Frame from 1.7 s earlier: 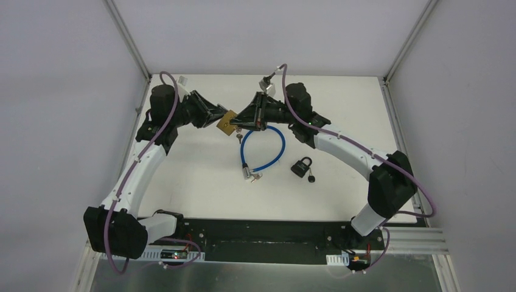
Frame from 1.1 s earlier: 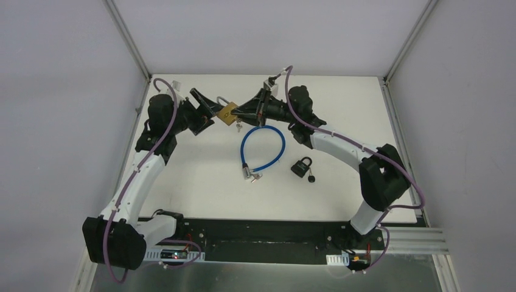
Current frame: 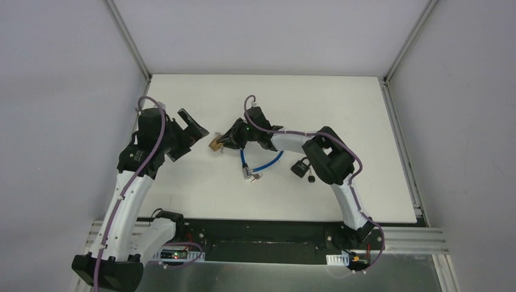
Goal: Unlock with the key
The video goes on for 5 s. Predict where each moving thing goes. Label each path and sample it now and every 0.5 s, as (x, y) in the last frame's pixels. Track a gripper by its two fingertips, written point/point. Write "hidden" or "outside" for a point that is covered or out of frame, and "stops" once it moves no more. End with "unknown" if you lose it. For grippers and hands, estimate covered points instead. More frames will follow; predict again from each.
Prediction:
left gripper: (208, 132)/(190, 149) (209, 134)/(191, 151) (211, 137)/(192, 153) (213, 138)/(195, 155) (214, 139)/(197, 155) (215, 138)/(198, 154) (215, 137)/(198, 154) (216, 140)/(199, 156) (218, 145)/(201, 163) (221, 148)/(206, 167) (221, 148)/(206, 167)
right gripper: (218, 140)/(221, 145) (225, 134)/(233, 140) (233, 128)/(246, 135) (245, 143)/(258, 147) (253, 174)/(261, 173) (254, 178)/(261, 176) (255, 179)/(260, 177) (257, 182)/(261, 180) (260, 186)/(264, 184) stops

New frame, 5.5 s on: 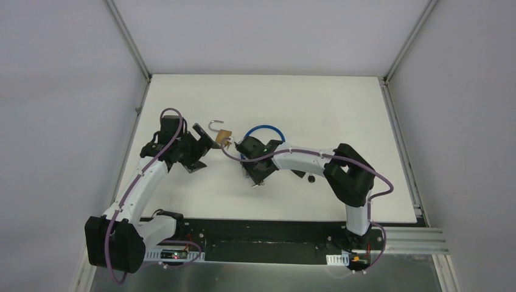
silver keys on a ring: (258, 183) (258, 183) (259, 184) (260, 185) (259, 182) (250, 173) (237, 162) (232, 158) hidden (227, 122) (228, 111)
left gripper: (220, 148)/(206, 166) (220, 148)/(206, 166) (220, 148)/(206, 166) (221, 148)/(206, 166) (223, 146)/(209, 164) (229, 147)/(217, 162) (234, 149)/(227, 159) (232, 149)/(230, 153) (230, 140)/(228, 143) (228, 112)/(227, 116) (227, 98)/(225, 101)
right gripper: (256, 183)/(260, 182) (257, 182)/(261, 182) (258, 183)/(262, 182) (259, 183)/(262, 182) (258, 179)/(261, 179) (248, 171)/(251, 172) (235, 161)/(237, 163) (229, 156)/(232, 158) (227, 146)/(229, 149) (229, 118)/(228, 123) (234, 100)/(230, 108)

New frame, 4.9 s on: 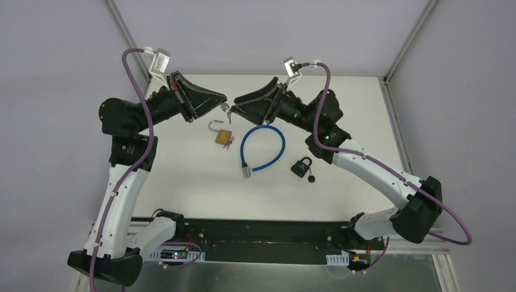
blue cable lock: (263, 150) (263, 150) (263, 150) (263, 150) (263, 150) (263, 150) (263, 150) (263, 150) (263, 150) (263, 150) (267, 137)
silver keys on a ring: (227, 111) (229, 112) (229, 110) (228, 110) (236, 117) (257, 132) (274, 147) (278, 151) (280, 153) (279, 153) (275, 151)
left gripper: (227, 98)/(225, 101) (228, 98)/(227, 101) (228, 97)/(227, 100) (228, 96)/(227, 99) (230, 105)/(224, 110) (233, 126)/(219, 134) (240, 148)/(223, 157) (245, 159)/(234, 165) (247, 167)/(240, 169) (247, 168)/(241, 169) (254, 154)/(249, 155)
right gripper: (235, 100)/(231, 109) (228, 101)/(227, 105) (227, 102)/(227, 106) (225, 102)/(225, 106) (234, 111)/(235, 114) (256, 129)/(256, 132) (273, 144)/(274, 148) (277, 148)/(278, 151) (280, 150)/(280, 153) (279, 150)/(280, 153) (275, 148)/(275, 151)

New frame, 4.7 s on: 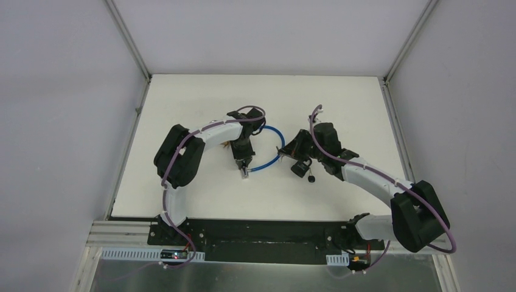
blue cable lock: (263, 150) (270, 129) (273, 129) (276, 129) (276, 129) (276, 129) (276, 128) (274, 126) (273, 123) (271, 119) (275, 99)
silver keys on a ring: (279, 153) (273, 150) (271, 152) (270, 154) (270, 154) (270, 154) (270, 154) (269, 151) (267, 148) (266, 144) (271, 134)
left gripper: (247, 168)/(242, 169) (258, 145)/(253, 146) (261, 144)/(257, 146) (264, 143)/(260, 146) (265, 143)/(261, 146) (265, 143)/(261, 146) (265, 143)/(261, 146) (265, 141)/(261, 144) (264, 139)/(260, 142) (263, 135)/(260, 139) (269, 120)/(267, 125)
right gripper: (279, 150)/(280, 153) (272, 147)/(273, 150) (270, 148)/(271, 151) (269, 150)/(270, 153) (268, 150)/(269, 153) (268, 150)/(269, 154) (268, 151)/(269, 154) (267, 148)/(268, 151) (266, 144)/(267, 148) (265, 140)/(266, 143) (273, 129)/(272, 131)

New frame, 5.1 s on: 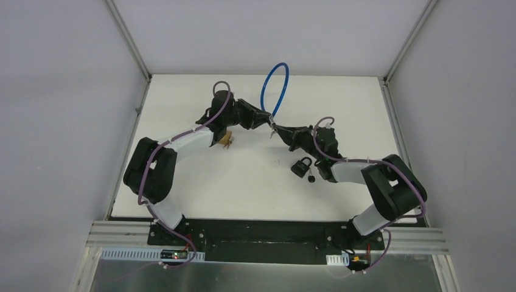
blue cable lock: (274, 94) (274, 78) (277, 79) (280, 80) (280, 84) (272, 101) (263, 117) (278, 124) (290, 126) stops
silver keys on a ring: (273, 131) (281, 120) (280, 123) (278, 126) (275, 132) (257, 150) (225, 155) (237, 154) (246, 152) stops
left gripper: (271, 115)/(268, 121) (276, 103)/(273, 108) (276, 104)/(273, 110) (276, 105)/(273, 111) (274, 111)/(271, 116) (256, 132)/(253, 137) (226, 141)/(221, 142) (239, 139)/(234, 140) (248, 137)/(243, 137) (250, 138)/(241, 139) (251, 140)/(236, 143)
right gripper: (276, 126)/(274, 128) (287, 114)/(281, 123) (283, 109)/(280, 116) (279, 104)/(280, 109) (278, 99)/(280, 104) (281, 104)/(284, 108) (296, 123)/(299, 127) (318, 129)/(323, 132) (329, 126)/(342, 134) (324, 139)/(339, 146) (315, 156)/(329, 162)

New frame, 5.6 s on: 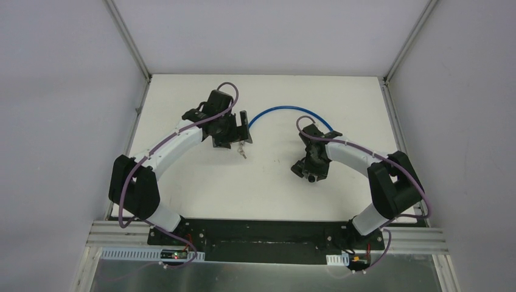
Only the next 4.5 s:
black-headed key: (311, 177) (311, 176) (310, 176) (306, 176) (291, 169) (277, 160) (274, 157) (280, 139) (285, 122) (288, 114)
left gripper: (252, 143)/(230, 148) (254, 144)/(234, 148) (257, 144)/(237, 148) (266, 143)/(247, 149) (281, 144)/(266, 152) (281, 146)/(276, 152) (278, 149)/(275, 152) (285, 131)/(282, 134) (292, 113)/(289, 116) (295, 105)/(292, 108)
right gripper: (304, 176)/(317, 180) (305, 177)/(315, 180) (307, 177)/(312, 179) (303, 177)/(307, 179) (288, 168)/(291, 171) (275, 160)/(278, 163) (272, 157)/(274, 160) (278, 140)/(278, 143) (284, 123)/(283, 127) (286, 115)/(285, 119)

